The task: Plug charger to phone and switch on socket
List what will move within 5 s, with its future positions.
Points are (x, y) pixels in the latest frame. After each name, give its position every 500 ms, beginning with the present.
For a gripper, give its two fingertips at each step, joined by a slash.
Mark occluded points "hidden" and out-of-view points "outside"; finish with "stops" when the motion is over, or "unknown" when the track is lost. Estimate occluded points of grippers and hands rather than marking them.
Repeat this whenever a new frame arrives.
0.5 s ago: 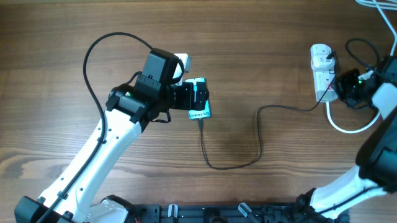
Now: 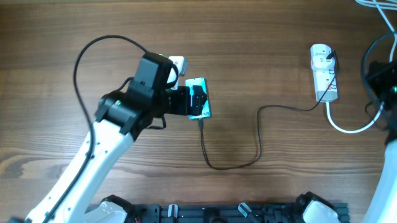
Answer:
robot's left gripper: (174, 94)/(205, 98) (168, 94)/(200, 100) (168, 95)/(200, 100) (168, 95)/(200, 100) (168, 95)/(200, 100) (116, 98)/(150, 96) (89, 119)/(120, 111) (84, 118)/(105, 108) (90, 128)/(107, 113) stops
robot's right gripper: (372, 63)/(374, 65) (339, 88)/(351, 93) (334, 87)/(352, 108) stops

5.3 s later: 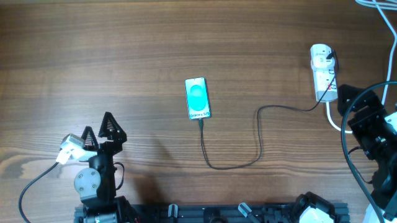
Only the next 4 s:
robot's right gripper: (342, 87)/(358, 113) (316, 81)/(340, 94) (289, 106)/(318, 105) (286, 113)/(317, 112) stops

